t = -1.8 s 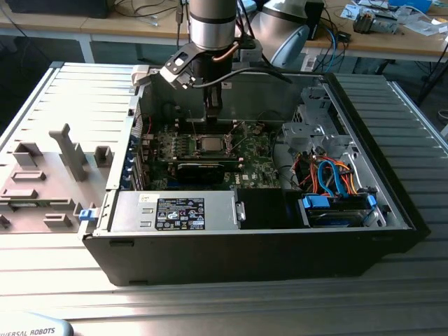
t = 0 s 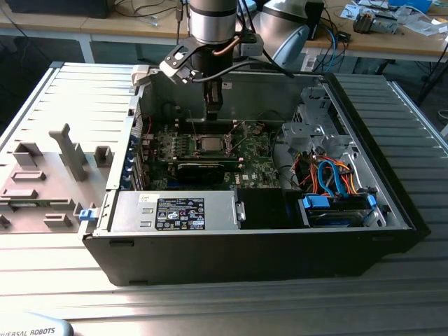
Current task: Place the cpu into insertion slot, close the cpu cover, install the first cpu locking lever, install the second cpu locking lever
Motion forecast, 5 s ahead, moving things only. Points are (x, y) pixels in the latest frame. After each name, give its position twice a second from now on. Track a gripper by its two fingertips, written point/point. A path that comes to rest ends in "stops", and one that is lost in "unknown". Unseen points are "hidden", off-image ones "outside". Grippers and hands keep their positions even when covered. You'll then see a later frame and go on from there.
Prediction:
gripper: (211, 120)/(211, 119) (212, 120)/(212, 119) (214, 120)/(214, 120) (215, 120)/(215, 120) (215, 120)/(215, 120) (216, 120)/(216, 120) (217, 120)/(217, 120) (218, 120)/(218, 120) (220, 120)/(220, 120) stops

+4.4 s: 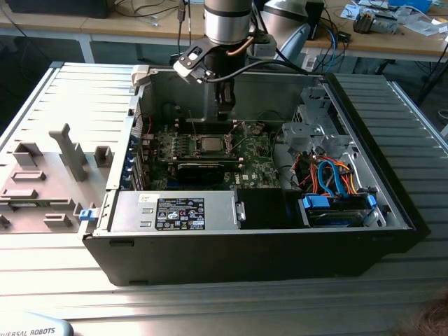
gripper: (222, 120)/(222, 120) (223, 120)/(223, 120) (224, 120)/(224, 120) (225, 120)/(225, 120) (226, 120)/(226, 120) (227, 120)/(227, 120) (227, 120)/(227, 120) (228, 120)/(228, 120) (230, 120)/(230, 120) stops

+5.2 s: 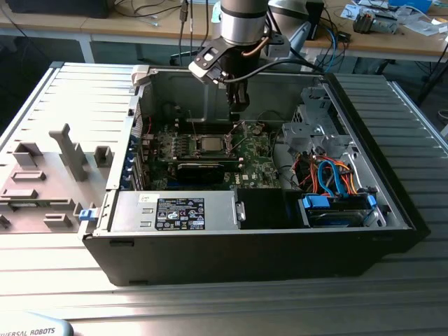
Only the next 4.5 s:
gripper: (233, 120)/(233, 120) (235, 120)/(235, 120) (237, 120)/(237, 120) (239, 120)/(239, 120) (241, 120)/(241, 120) (243, 120)/(243, 120) stops

